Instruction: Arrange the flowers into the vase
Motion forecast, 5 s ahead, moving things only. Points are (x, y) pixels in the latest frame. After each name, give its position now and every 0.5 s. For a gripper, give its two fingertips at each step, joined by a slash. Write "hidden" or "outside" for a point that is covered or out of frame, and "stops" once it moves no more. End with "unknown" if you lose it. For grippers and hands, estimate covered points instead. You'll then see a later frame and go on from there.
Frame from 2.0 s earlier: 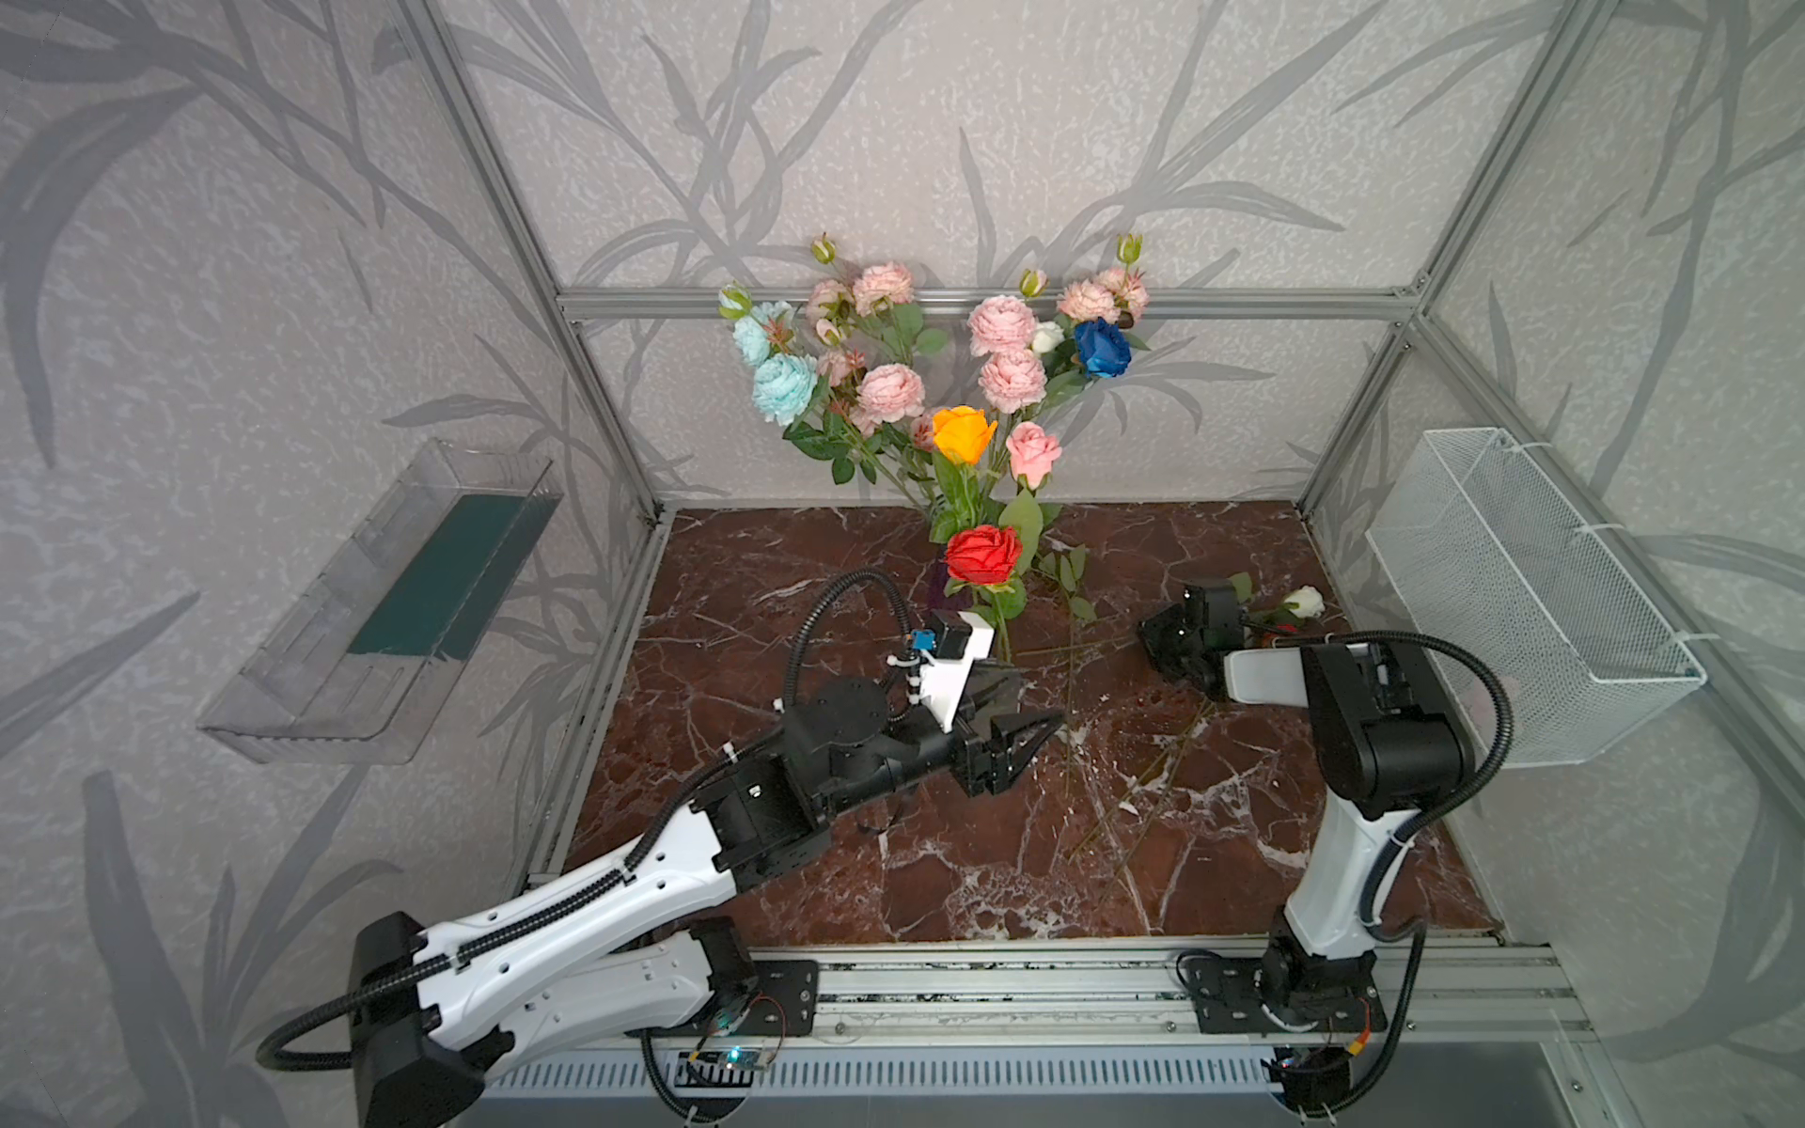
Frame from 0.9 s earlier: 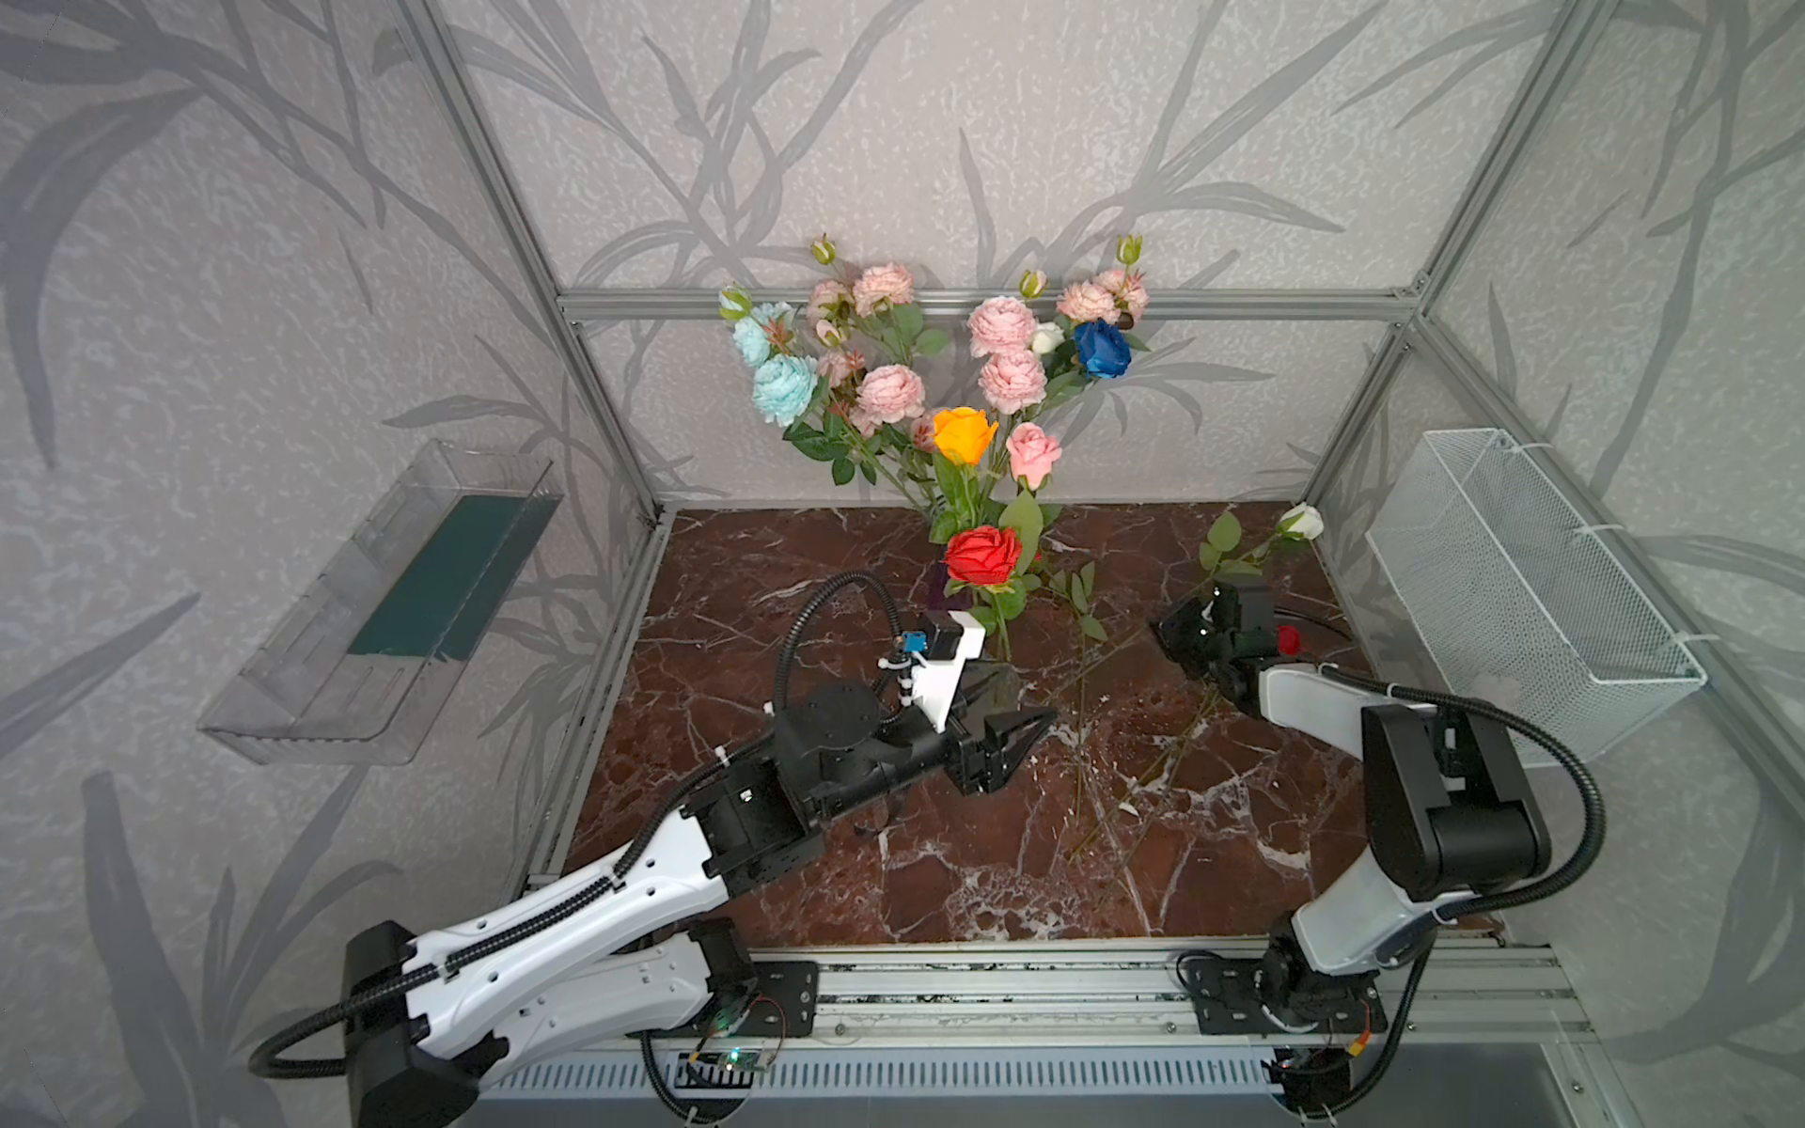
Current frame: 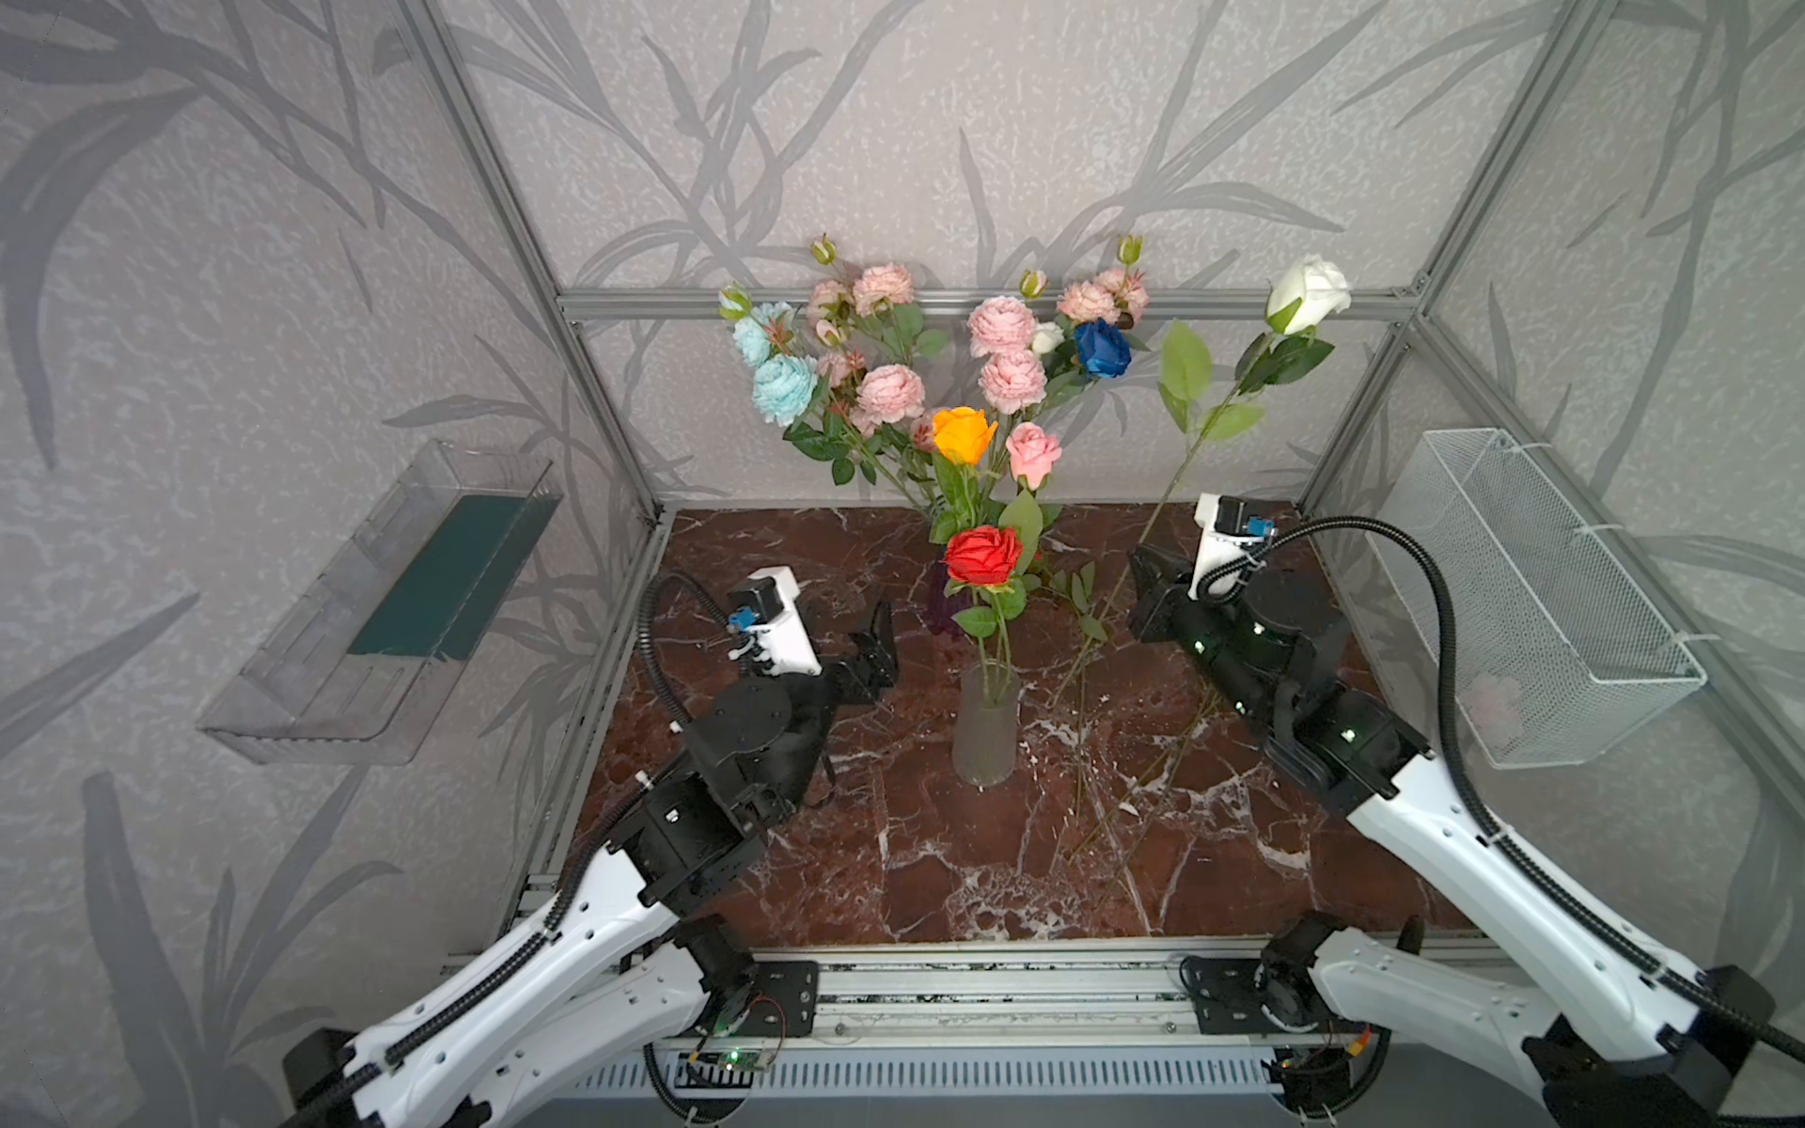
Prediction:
white rose: (1201, 446) (1108, 406) (1010, 456) (976, 511) (964, 546) (952, 582) (938, 599) (923, 586) stops
red rose: (1077, 632) (1077, 632) (1077, 632) (1077, 632) (1077, 632) (1077, 632) (1077, 632) (1077, 632) (1077, 632) (1081, 626) (1110, 603)
robot's left gripper: (818, 596)/(884, 592) (765, 597)/(818, 569) (784, 596)/(835, 570) (790, 595)/(840, 570) (795, 597)/(844, 573) (798, 598)/(847, 574) (798, 599)/(845, 574) (791, 593)/(835, 573) (910, 609)/(950, 620) (963, 633)/(1002, 653) (950, 626)/(991, 646)
robot's right gripper: (1132, 546)/(1132, 546) (1048, 540)/(1049, 539) (1001, 550)/(1001, 550) (981, 618)/(986, 615) (982, 624)/(1004, 611) (1001, 641)/(1033, 621) (1050, 639)/(1085, 621) (1115, 600)/(1147, 600) (1069, 624)/(1095, 629) (1080, 642)/(1080, 642) (1110, 613)/(1111, 614)

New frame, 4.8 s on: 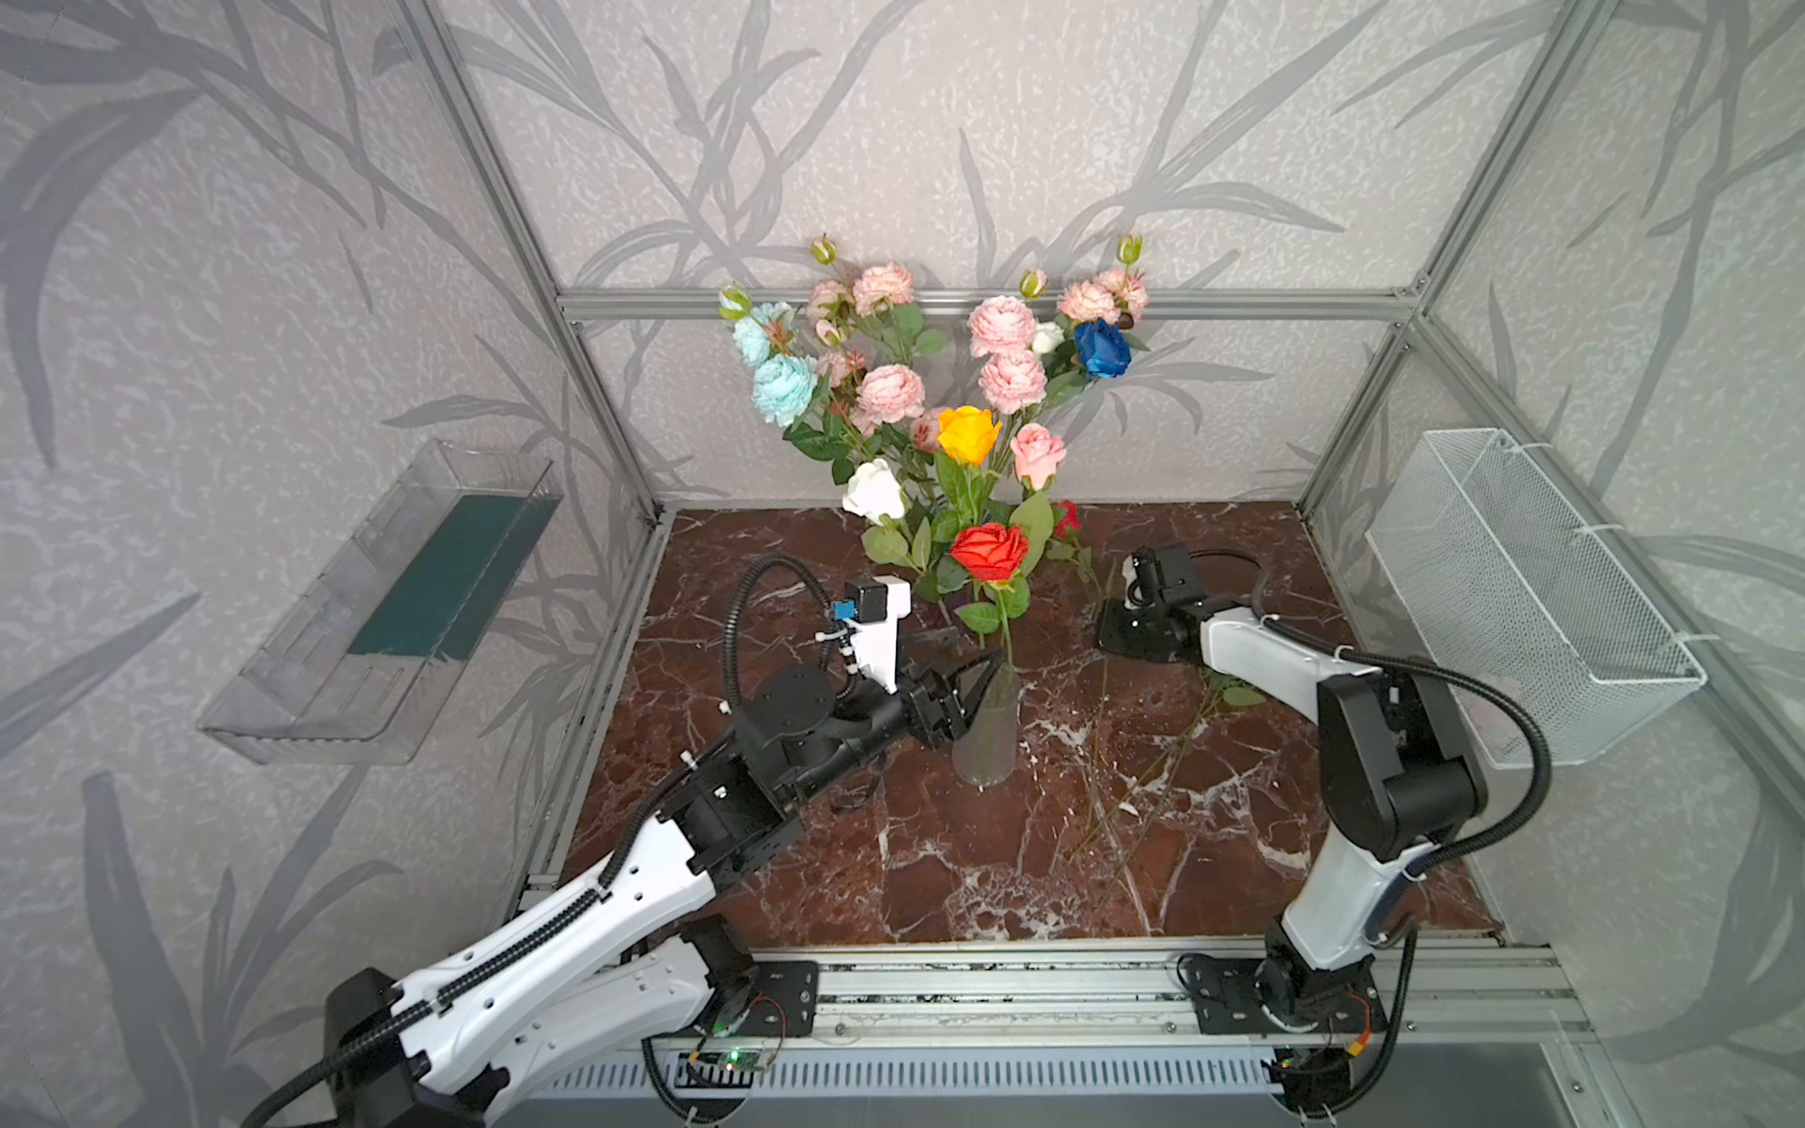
red rose: (1089, 615) (1154, 578) (1105, 544) (1056, 511) (1007, 485) (965, 564) (941, 644) (996, 714) (1057, 747) stops
robot's left gripper: (960, 631)/(1000, 652) (872, 605)/(924, 612) (779, 611)/(835, 584) (771, 612)/(823, 581) (777, 612)/(829, 582) (780, 611)/(832, 582) (786, 612)/(838, 583) (791, 612)/(841, 584) (791, 612)/(841, 584) (816, 599)/(864, 583) (867, 579)/(917, 580)
robot's right gripper: (1097, 634)/(1098, 634) (1156, 612)/(1157, 612) (1155, 535)/(1156, 535) (1069, 475)/(1070, 474) (1018, 503)/(1019, 503) (970, 583)/(992, 569) (978, 612)/(1008, 594) (1011, 632)/(1043, 611) (1053, 617)/(1090, 598) (1234, 567)/(1264, 577) (1208, 682)/(1215, 686)

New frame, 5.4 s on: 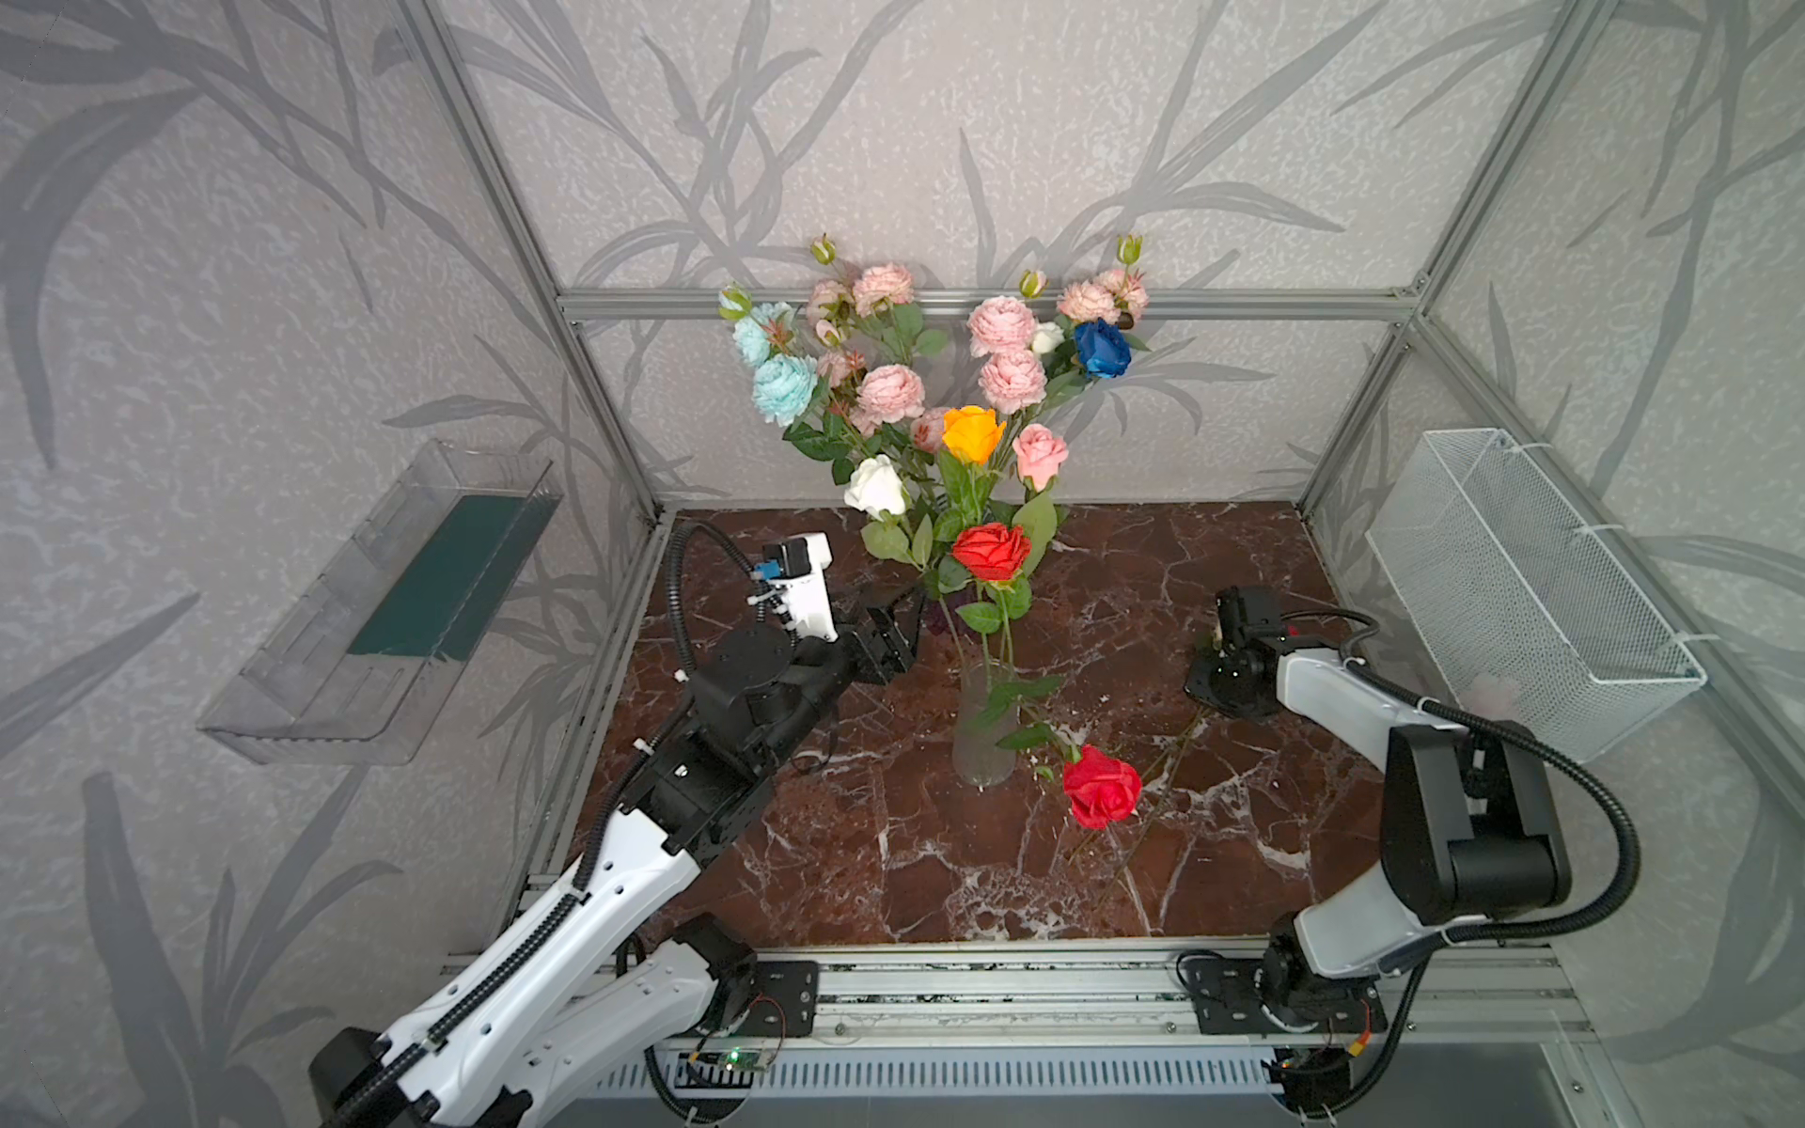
peach rose: (1201, 697) (1194, 659) (1187, 615) (1173, 566) (1150, 509) (1128, 452) (1086, 446) (1028, 523) (1021, 577) (1024, 601) (1024, 601)
robot's right gripper: (1203, 691)/(1210, 695) (1197, 700)/(1203, 703) (1192, 669)/(1193, 669) (1184, 514)/(1185, 514) (1168, 413)/(1170, 413) (1103, 422)/(1105, 422) (1099, 413)/(1100, 413) (1027, 509)/(1029, 508) (1006, 585)/(1026, 577) (1055, 604)/(1082, 593) (1106, 610)/(1136, 599)

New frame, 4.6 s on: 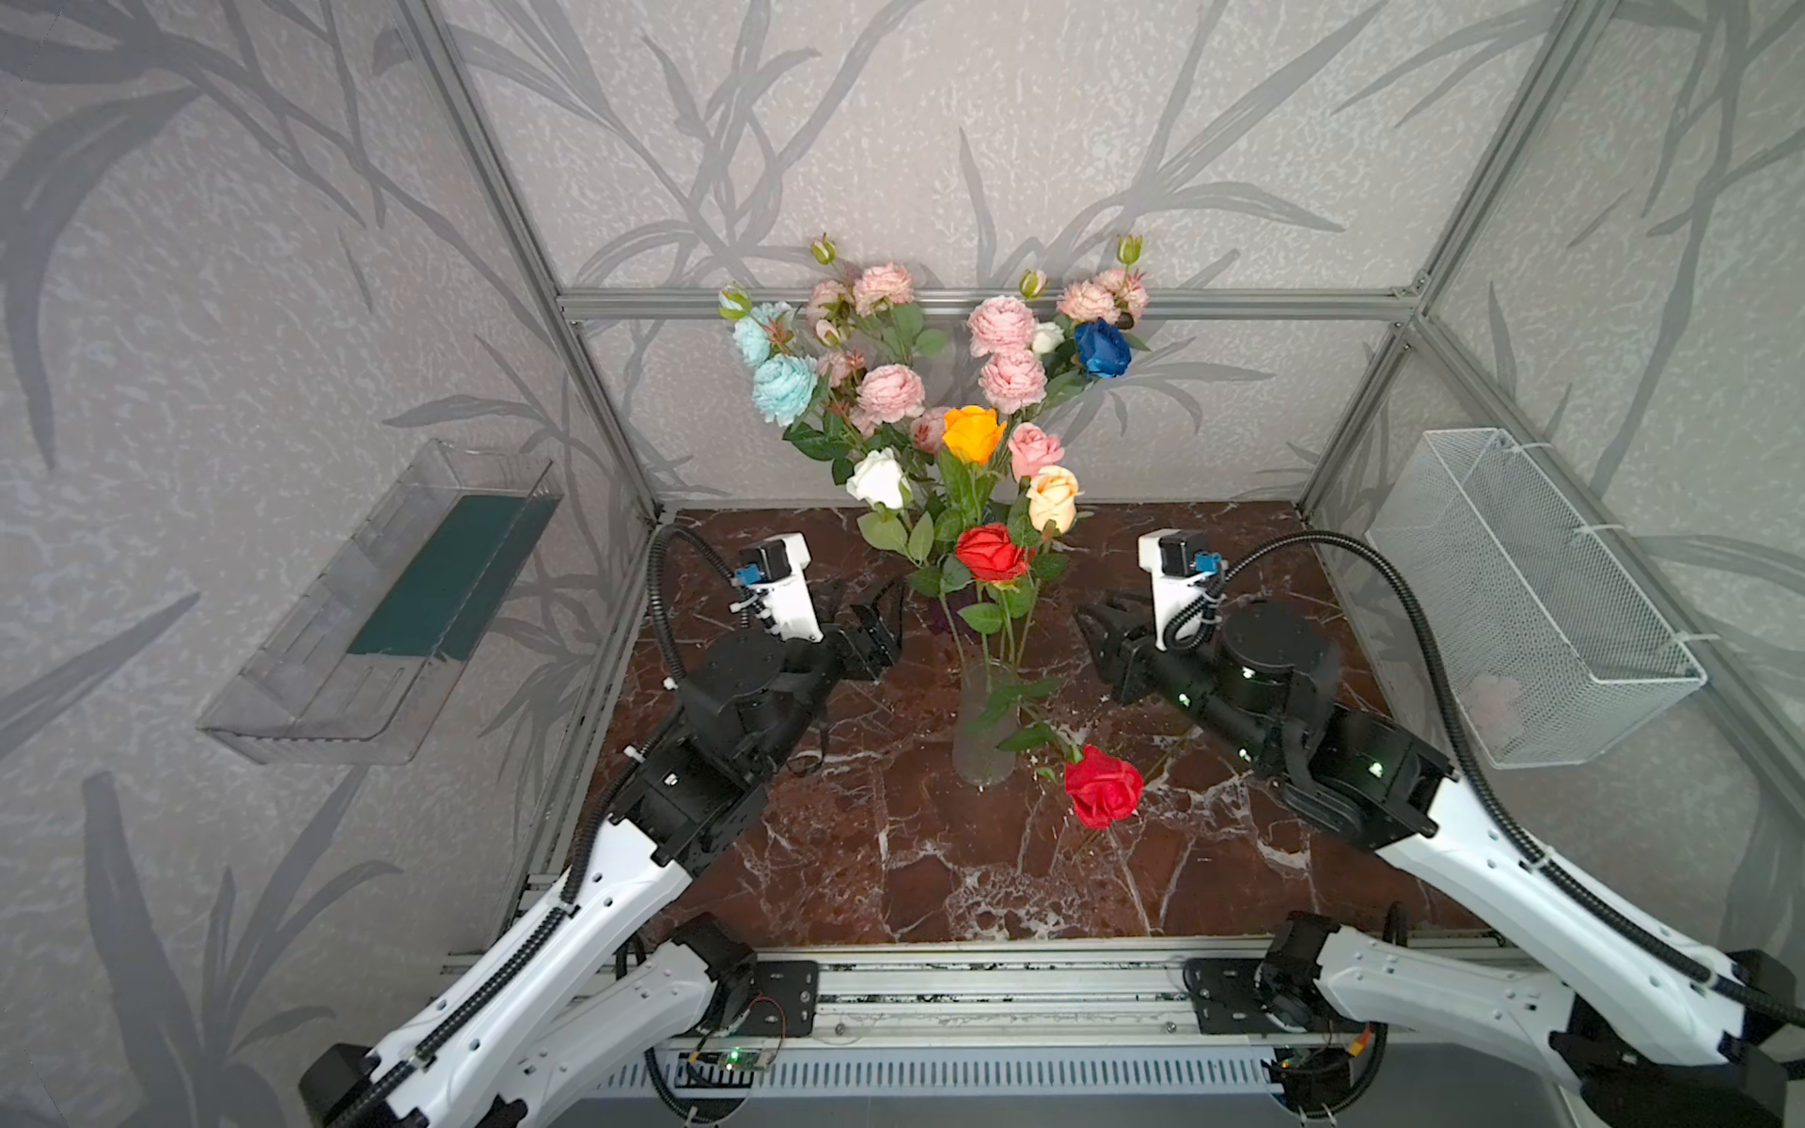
red rose: (1224, 699) (1224, 699) (1224, 699) (1224, 699) (1224, 699) (1224, 699) (1221, 659) (1218, 603) (1219, 532) (1227, 437) (1242, 412)
robot's left gripper: (847, 578)/(901, 577) (847, 578)/(901, 577) (845, 576)/(899, 577) (886, 579)/(934, 592) (879, 577)/(930, 588) (875, 577)/(926, 585) (874, 577)/(926, 585) (873, 577)/(925, 585) (868, 576)/(922, 591) (932, 517)/(973, 548) (1084, 530)/(1112, 571)
robot's right gripper: (1073, 604)/(1101, 594) (1108, 611)/(1139, 600) (1150, 596)/(1186, 585) (1231, 619)/(1263, 630) (1210, 673)/(1236, 689) (1204, 701)/(1221, 713) (1205, 702)/(1206, 703) (1199, 653)/(1200, 654) (1200, 526)/(1202, 526) (1186, 461)/(1187, 461) (1196, 453)/(1197, 452)

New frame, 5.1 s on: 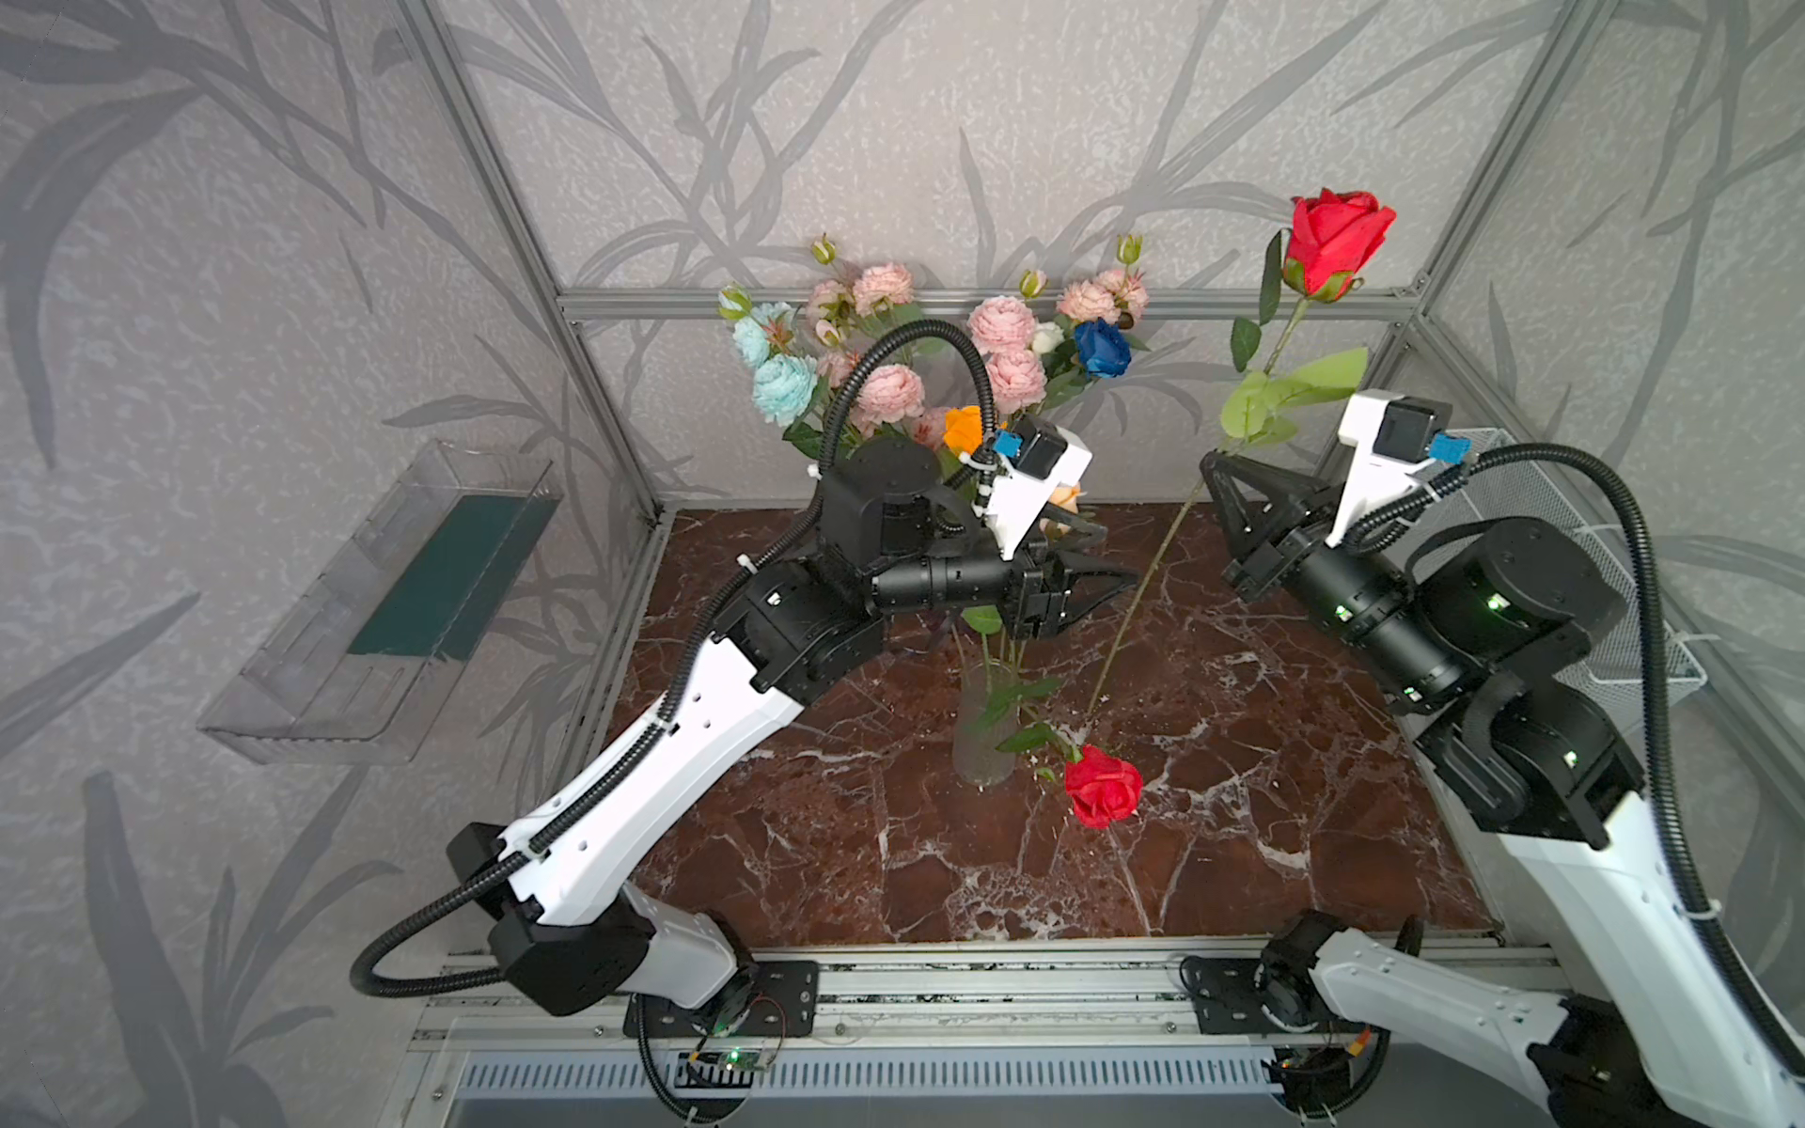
red rose: (1247, 412) (1239, 412) (1236, 397) (1130, 268) (980, 297) (918, 327) (915, 360) (928, 430) (927, 409) (963, 489) (988, 550)
robot's left gripper: (1105, 532)/(1131, 574) (1164, 545)/(1182, 578) (1179, 539)/(1180, 540) (1107, 434)/(1108, 434) (974, 453)/(974, 453) (941, 455)/(942, 455) (954, 483)/(955, 483) (961, 533)/(961, 533) (966, 515)/(966, 515) (978, 566)/(978, 566) (997, 583)/(1004, 588)
robot's right gripper: (1203, 457)/(1204, 457) (1194, 466)/(1195, 465) (1170, 485)/(1194, 472) (1268, 520)/(1302, 507) (1238, 525)/(1278, 515) (1240, 526)/(1282, 519) (1229, 537)/(1272, 530) (1210, 550)/(1253, 543) stops

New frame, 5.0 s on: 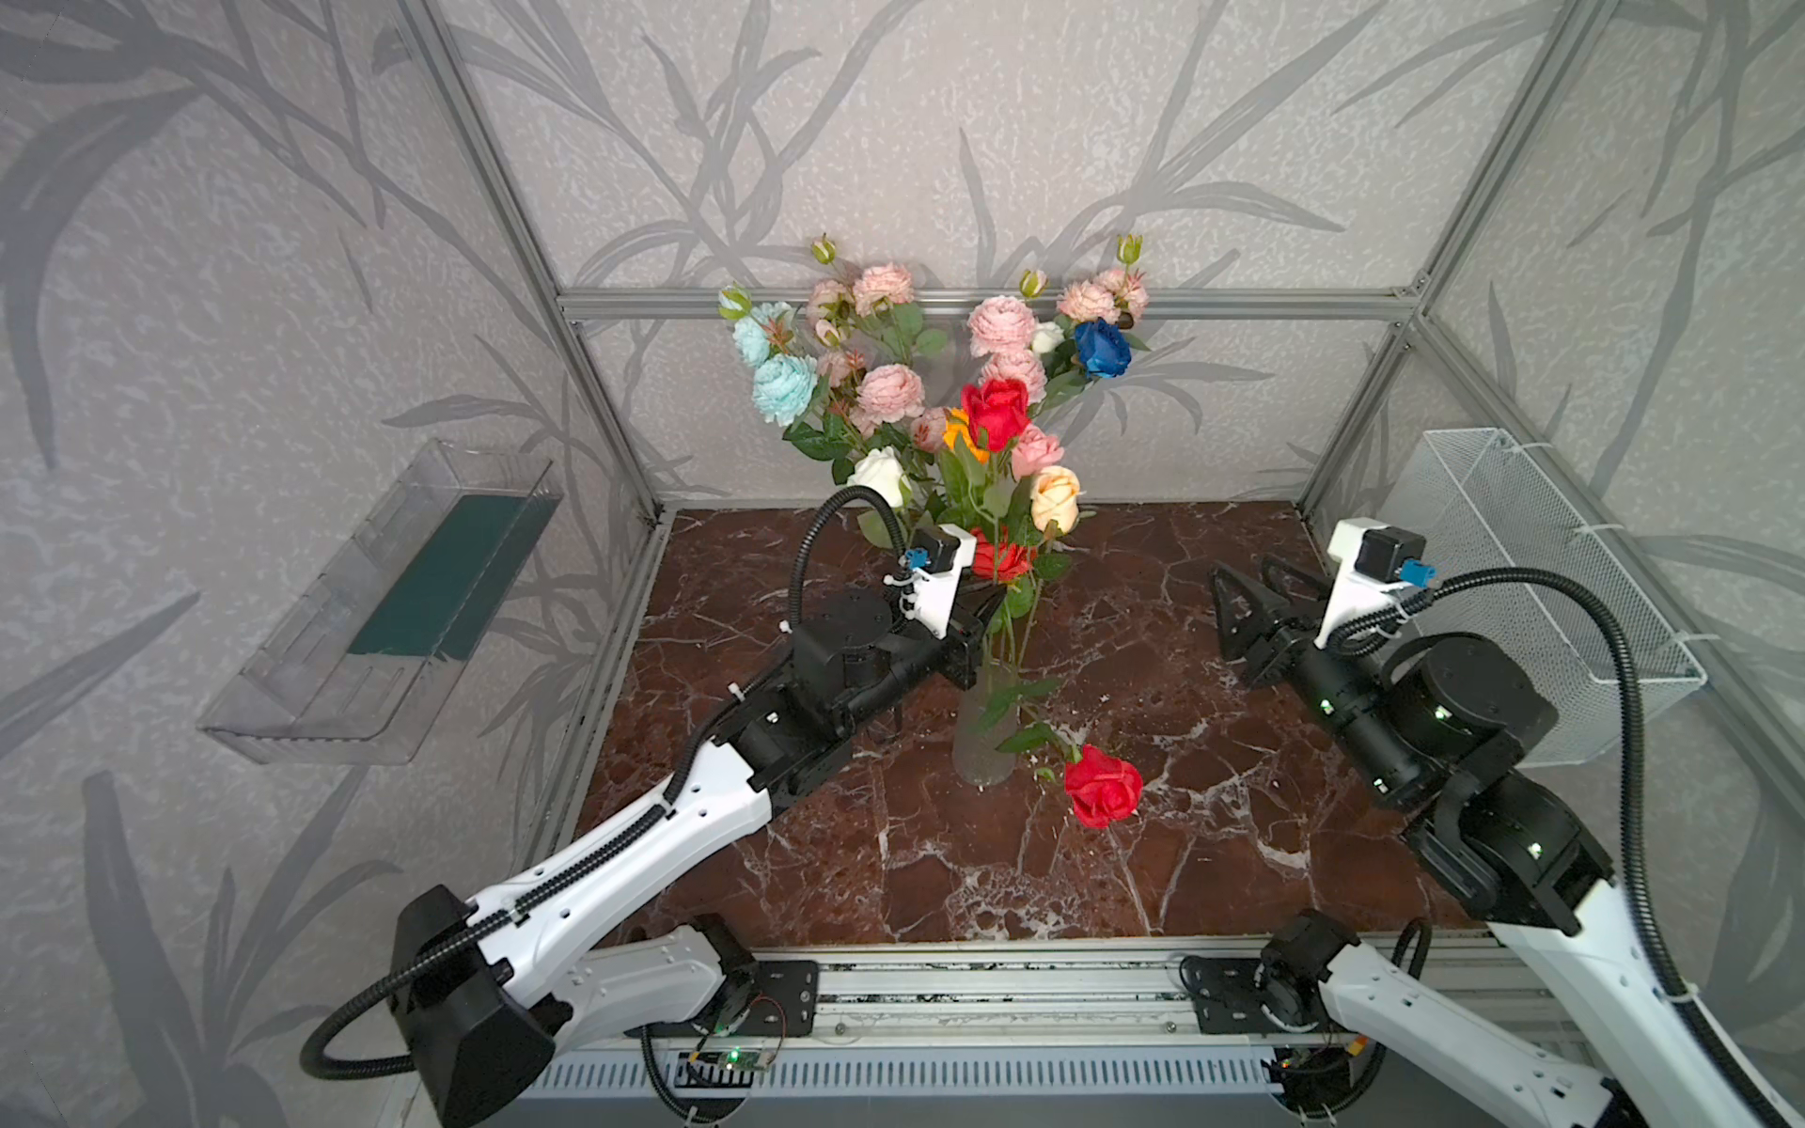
red rose: (987, 547) (996, 587) stops
robot's left gripper: (997, 582)/(1004, 587) (983, 598)/(1000, 609) (944, 605)/(968, 621) (801, 615)/(884, 642) (716, 650)/(809, 647) (720, 705)/(803, 693) (687, 699)/(765, 682) (695, 676)/(765, 660) (704, 658)/(773, 646) stops
robot's right gripper: (1208, 563)/(1252, 557) (1209, 563)/(1253, 557) (1203, 563)/(1247, 557) (1182, 590)/(1234, 584) (1180, 622)/(1262, 620) (1150, 639)/(1229, 624) (1134, 642)/(1211, 623) (1124, 651)/(1199, 625) (1109, 676)/(1179, 640) (1142, 698)/(1207, 678) (1156, 668)/(1225, 659)

